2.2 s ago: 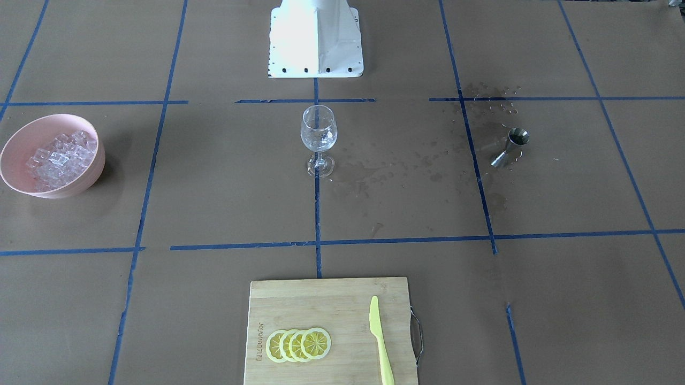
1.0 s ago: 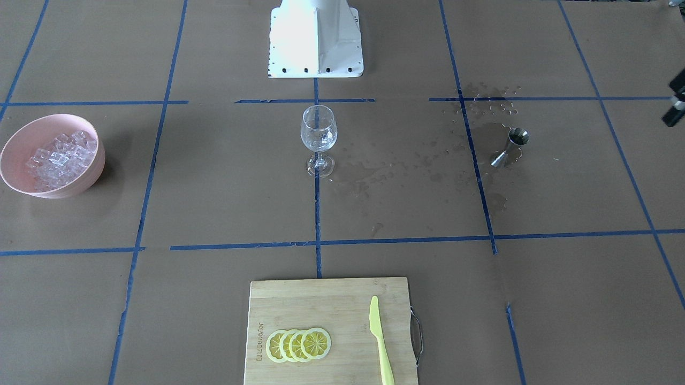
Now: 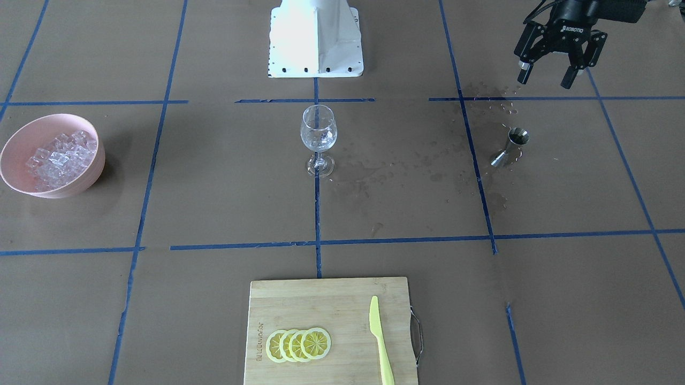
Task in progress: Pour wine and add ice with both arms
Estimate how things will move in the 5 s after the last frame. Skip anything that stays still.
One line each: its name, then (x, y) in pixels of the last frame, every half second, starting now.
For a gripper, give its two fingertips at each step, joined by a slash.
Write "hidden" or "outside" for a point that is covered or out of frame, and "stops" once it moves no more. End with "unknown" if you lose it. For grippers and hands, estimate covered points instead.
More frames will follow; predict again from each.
steel jigger: (510, 147) (510, 147) (510, 147) (510, 147) (510, 147) (510, 147) (510, 147) (512, 144) (514, 141) (514, 134) (513, 125)
robot's left gripper: (563, 88)/(523, 84) (539, 90)/(504, 92) (531, 107)/(498, 111) (524, 130)/(491, 135) (521, 144)/(488, 150) (523, 149)/(492, 154) (524, 153)/(497, 158) (517, 158)/(503, 161) (514, 156)/(507, 157) (519, 151)/(511, 152) (525, 144)/(516, 146)

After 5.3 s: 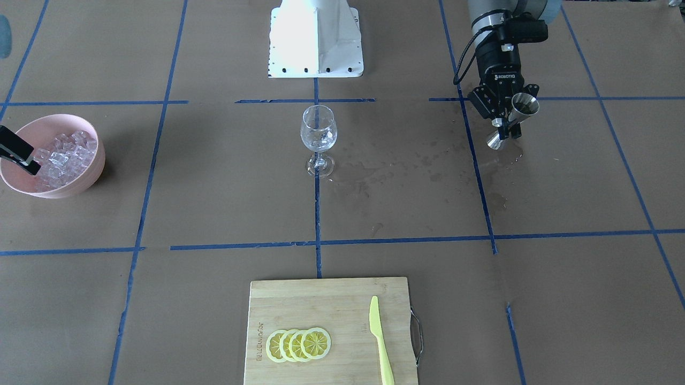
steel jigger: (513, 119) (490, 110) (445, 103) (398, 96) (368, 95) (361, 101) (354, 107) (356, 107) stops
robot's left gripper: (516, 138)/(507, 139) (493, 131)/(482, 132) (454, 119)/(443, 118) (395, 117)/(384, 116) (367, 115)/(358, 114) (360, 118)/(352, 119) (361, 123)/(355, 124) (360, 123)/(356, 125) (361, 122)/(358, 125) (365, 118)/(364, 122) (367, 116)/(367, 120)
robot's right gripper: (35, 171)/outside (68, 167)/(29, 165) (84, 155)/(47, 152) (88, 154)/(51, 151) stops

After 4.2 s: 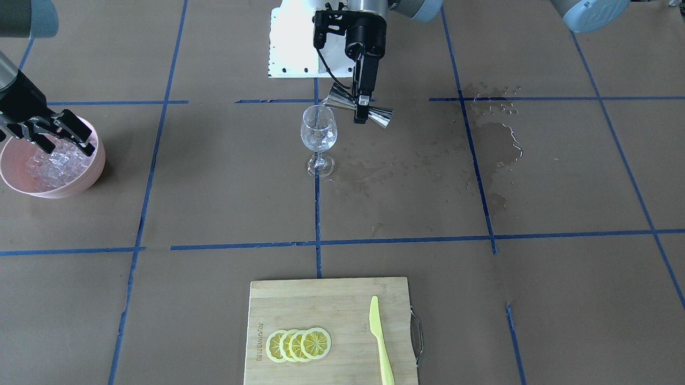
steel jigger: (359, 106) (359, 103) (360, 101) (356, 96) (354, 91) (363, 83) (387, 87) (410, 91) (434, 95) (465, 95) (493, 95)
robot's left gripper: (362, 120)/(361, 124) (367, 117)/(366, 121) (366, 115)/(365, 119) (361, 115)/(357, 119) (359, 108)/(351, 109) (367, 102)/(357, 101) (381, 106)/(370, 105) (412, 114)/(402, 114) (440, 114)/(429, 113) (478, 113)/(467, 112) (495, 114)/(485, 113)
robot's right gripper: (92, 153)/(54, 151) (92, 153)/(55, 151) (92, 153)/(54, 151) (91, 154)/(54, 152) (90, 155)/(53, 152) (90, 155)/(53, 152) (91, 155)/(54, 152) (91, 155)/(54, 152) (85, 159)/(47, 155) (68, 158)/(30, 154) (75, 154)/(38, 150)

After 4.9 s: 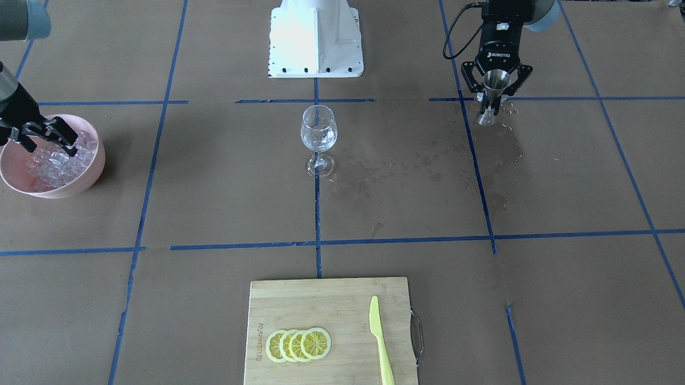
steel jigger: (492, 95) (495, 97) (497, 99) (497, 100) (497, 101) (497, 101) (503, 109) (512, 120) (507, 128) (501, 135) (496, 142)
clear ice cube: (57, 159) (57, 159) (57, 159) (57, 159) (56, 159) (52, 159) (55, 152) (59, 143) (71, 142) (84, 142) (96, 141)
robot's left gripper: (494, 114)/(484, 113) (497, 115)/(487, 114) (499, 116)/(488, 116) (498, 117)/(488, 116) (498, 118)/(488, 118) (498, 119)/(488, 118) (499, 125)/(489, 124) (510, 139)/(501, 138) (516, 142)/(507, 141) (503, 151)/(495, 151) (495, 159)/(486, 158)
robot's right gripper: (74, 154)/(36, 150) (79, 156)/(44, 153) (78, 159)/(54, 157) (75, 159)/(53, 157) (72, 160)/(54, 158) (62, 160)/(51, 159) (55, 155)/(44, 154) (66, 143)/(55, 144) (88, 140)/(78, 141) (102, 140)/(91, 142) (103, 140)/(93, 142)

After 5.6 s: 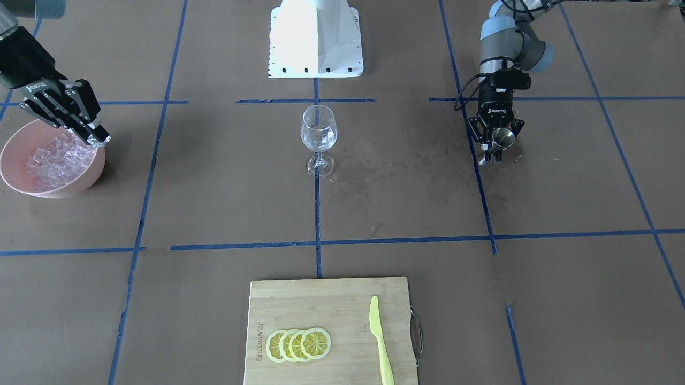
clear ice cube: (98, 141) (98, 141) (98, 141) (98, 141) (98, 141) (99, 141) (100, 141) (103, 139) (106, 136) (138, 129) (188, 124)
robot's left gripper: (497, 161)/(489, 161) (498, 163)/(490, 162) (498, 164)/(489, 163) (497, 164)/(489, 164) (501, 165)/(488, 164) (506, 165)/(487, 165) (522, 163)/(485, 162) (514, 159)/(479, 155) (516, 146)/(481, 140) (506, 134)/(473, 125) (528, 117)/(493, 109)
robot's right gripper: (106, 140)/(95, 142) (106, 140)/(96, 142) (106, 140)/(95, 142) (106, 140)/(95, 142) (106, 140)/(95, 142) (106, 140)/(95, 142) (107, 139)/(96, 142) (106, 139)/(96, 141) (110, 137)/(100, 139) (145, 127)/(135, 129) (192, 121)/(181, 123)

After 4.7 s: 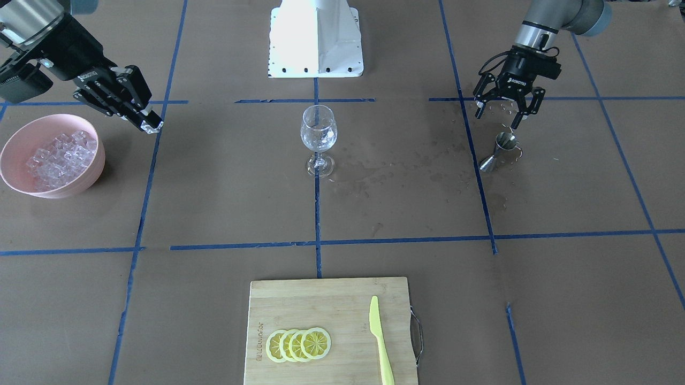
clear ice cube: (151, 126) (205, 123) (259, 120) (291, 122) (302, 128) (313, 134) (318, 137) stops
robot's left gripper: (511, 128)/(478, 119) (537, 114)/(500, 106) (592, 113)/(552, 103) (628, 118)/(586, 106) (631, 121)/(589, 109) (631, 123)/(588, 111) (632, 123)/(589, 112) (642, 134)/(598, 122) outside/(659, 149) outside outside
robot's right gripper: (159, 125)/(149, 128) (211, 118)/(200, 121) (272, 117)/(260, 119) (305, 117)/(294, 119) (315, 111)/(304, 113) (319, 107)/(306, 110) (330, 98)/(292, 106) (286, 114)/(243, 117) (207, 143)/(156, 141) (89, 156)/(29, 159) outside

